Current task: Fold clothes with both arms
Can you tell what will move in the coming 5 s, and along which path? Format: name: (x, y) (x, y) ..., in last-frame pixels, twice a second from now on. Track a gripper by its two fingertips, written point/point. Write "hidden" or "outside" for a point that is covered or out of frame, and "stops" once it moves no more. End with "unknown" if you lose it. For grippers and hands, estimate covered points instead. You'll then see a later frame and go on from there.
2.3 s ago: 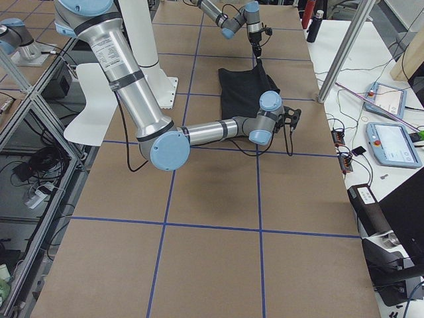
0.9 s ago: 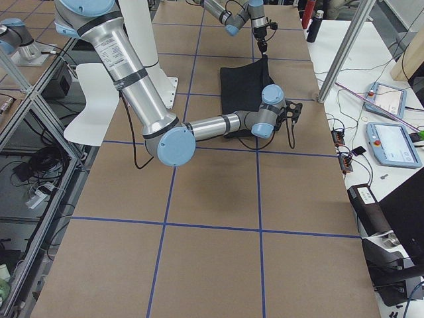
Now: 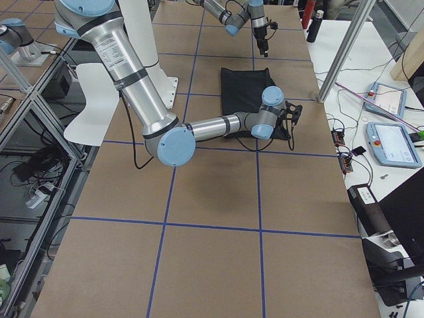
black garment: (253, 103) (253, 103) (253, 103) (253, 103) (253, 103) (253, 103) (253, 103) (253, 103) (249, 103) (236, 100) (222, 97)
robot's right gripper: (283, 116)/(280, 125) (276, 113)/(270, 128) (255, 113)/(250, 129) (241, 119)/(235, 134) (235, 122)/(229, 137) (233, 123)/(227, 138) (231, 125)/(226, 137) (230, 128)/(229, 132) (220, 120)/(220, 121) (194, 105)/(194, 105) (179, 91)/(178, 92)

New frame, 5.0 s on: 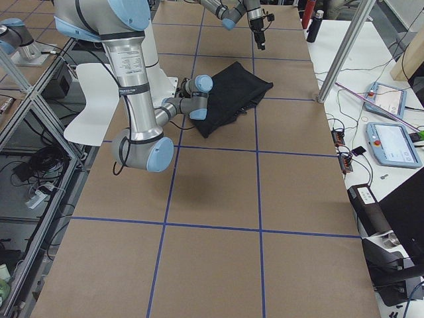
black garment: (222, 97) (221, 97) (221, 97) (221, 97) (221, 97) (221, 97) (221, 97) (223, 96) (228, 94) (233, 94) (238, 94)
robot's left gripper: (259, 49)/(263, 50) (259, 50)/(262, 51) (253, 51)/(256, 52) (242, 56)/(245, 59) (236, 60)/(239, 63) (234, 64)/(236, 66) (235, 66)/(235, 66) (240, 63)/(240, 63) (252, 64)/(252, 64) (266, 69)/(266, 69) (277, 72)/(278, 72)
robot's right gripper: (179, 91)/(178, 92) (180, 81)/(177, 88) (207, 76)/(201, 91) (222, 76)/(216, 92) (225, 77)/(219, 92) (227, 77)/(220, 93) (227, 77)/(221, 93) (228, 80)/(221, 96) (229, 81)/(222, 97) stops

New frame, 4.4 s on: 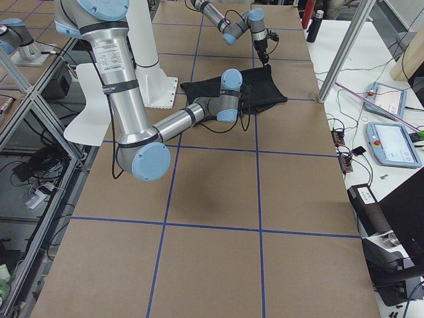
black garment: (233, 93) (237, 94) (242, 95) stops
robot's left gripper: (264, 68)/(264, 68) (276, 72)/(276, 72) (281, 72)/(281, 72) (280, 70)/(283, 71) (278, 59)/(282, 63) (273, 52)/(275, 54) (269, 49)/(272, 51) stops
robot's right gripper: (230, 82)/(223, 98) (230, 84)/(223, 99) (233, 85)/(226, 100) (235, 85)/(228, 101) (232, 89)/(227, 105) (227, 96)/(224, 111) (224, 98)/(224, 113) (224, 96)/(225, 109) (221, 100)/(223, 111) (211, 102)/(214, 112) (207, 106)/(210, 115)

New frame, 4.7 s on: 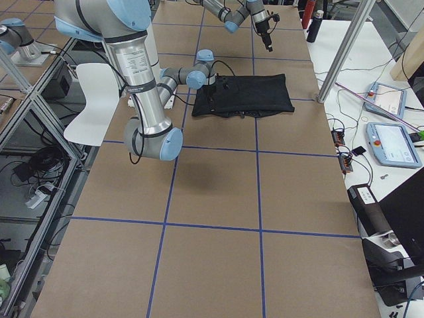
robot's right gripper: (209, 104)/(212, 113) (206, 107)/(209, 116) (206, 108)/(209, 117) (207, 109)/(211, 118) (208, 112)/(212, 121) (210, 114)/(214, 123) (211, 109)/(215, 119) (212, 107)/(216, 116) (214, 108)/(218, 117) stops

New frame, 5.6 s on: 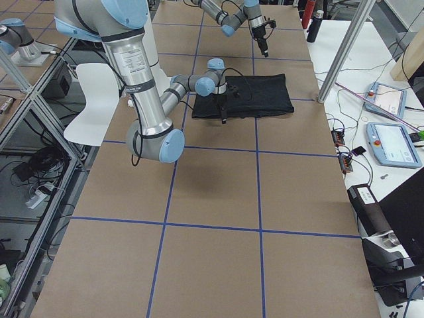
robot's right gripper: (220, 114)/(224, 123) (221, 114)/(225, 124) (225, 104)/(229, 114) (235, 103)/(239, 112) (239, 108)/(244, 116) (242, 110)/(246, 119) (244, 115)/(249, 124) (248, 114)/(253, 124) (252, 107)/(257, 117) (256, 107)/(261, 117) (261, 109)/(266, 119)

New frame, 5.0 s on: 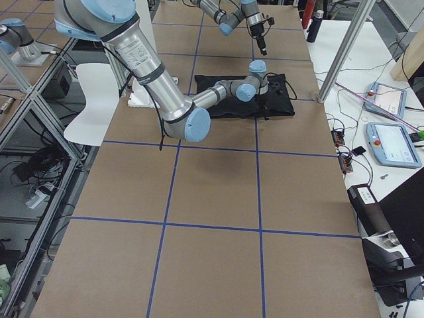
robot's left gripper: (263, 54)/(265, 55) (263, 54)/(265, 55) (263, 54)/(265, 55) (261, 53)/(263, 55) (242, 57)/(245, 57) (215, 64)/(219, 63) (200, 70)/(204, 70) (197, 74)/(201, 74) (197, 76)/(202, 77) stops
robot's right gripper: (261, 109)/(266, 119) (264, 111)/(269, 121) (267, 114)/(272, 124) (269, 109)/(274, 120) (260, 104)/(265, 117) (240, 100)/(241, 115) (227, 97)/(226, 112) stops

